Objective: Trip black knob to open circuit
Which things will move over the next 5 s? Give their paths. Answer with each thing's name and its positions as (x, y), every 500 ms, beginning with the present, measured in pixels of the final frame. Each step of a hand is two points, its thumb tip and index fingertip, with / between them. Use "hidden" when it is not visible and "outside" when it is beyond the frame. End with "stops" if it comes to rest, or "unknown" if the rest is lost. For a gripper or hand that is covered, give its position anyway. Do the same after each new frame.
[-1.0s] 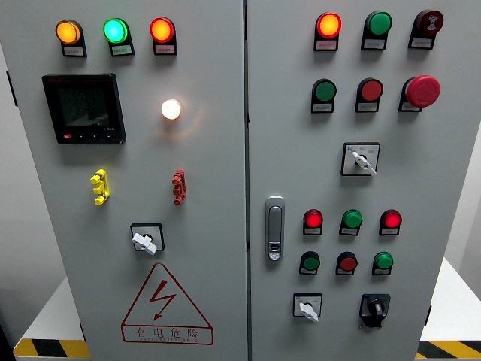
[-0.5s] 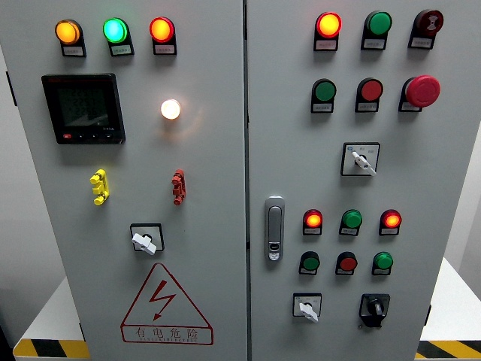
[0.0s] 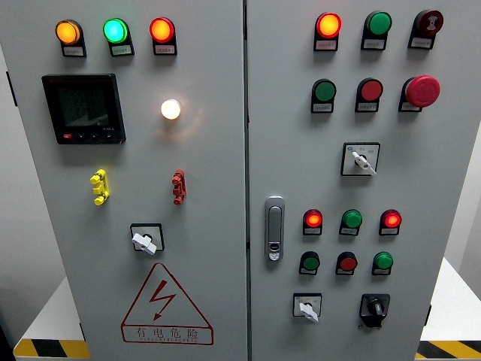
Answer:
right robot hand: outside outside outside outside outside outside outside outside (398, 359)/(402, 347) (392, 359)/(398, 329) (383, 351)/(390, 319)

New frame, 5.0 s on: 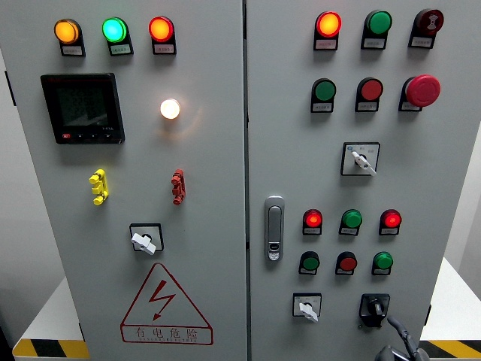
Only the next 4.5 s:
right robot hand: (383, 351)/(390, 319) (377, 350)/(383, 318) (373, 350)/(381, 319) (367, 353)/(376, 323) (363, 353)/(371, 323) (367, 354)/(375, 324) (376, 355)/(382, 324) (389, 359)/(395, 329) (397, 359)/(401, 342) (395, 359)/(398, 346)

